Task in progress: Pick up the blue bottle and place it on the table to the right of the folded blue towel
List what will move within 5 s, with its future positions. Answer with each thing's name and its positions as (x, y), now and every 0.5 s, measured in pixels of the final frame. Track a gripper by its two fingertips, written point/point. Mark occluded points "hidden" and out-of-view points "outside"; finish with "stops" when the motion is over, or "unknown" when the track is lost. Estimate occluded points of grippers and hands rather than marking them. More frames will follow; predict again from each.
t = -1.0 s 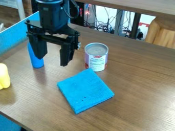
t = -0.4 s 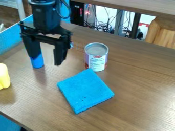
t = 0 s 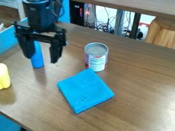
blue bottle: (35, 51) (35, 51) (35, 51) (35, 51) (35, 51) (38, 52) (57, 53) (75, 55) (100, 82) (115, 110) (116, 113)
black robot gripper: (29, 58)/(54, 63) (15, 46)/(38, 47) (16, 43)/(39, 43) (21, 40)/(42, 41) (22, 40)/(43, 41) (29, 40)/(39, 41) (47, 40)/(57, 41) (65, 40)/(76, 41) (92, 66)/(103, 69) (107, 95)/(120, 102) (106, 97)/(121, 107)

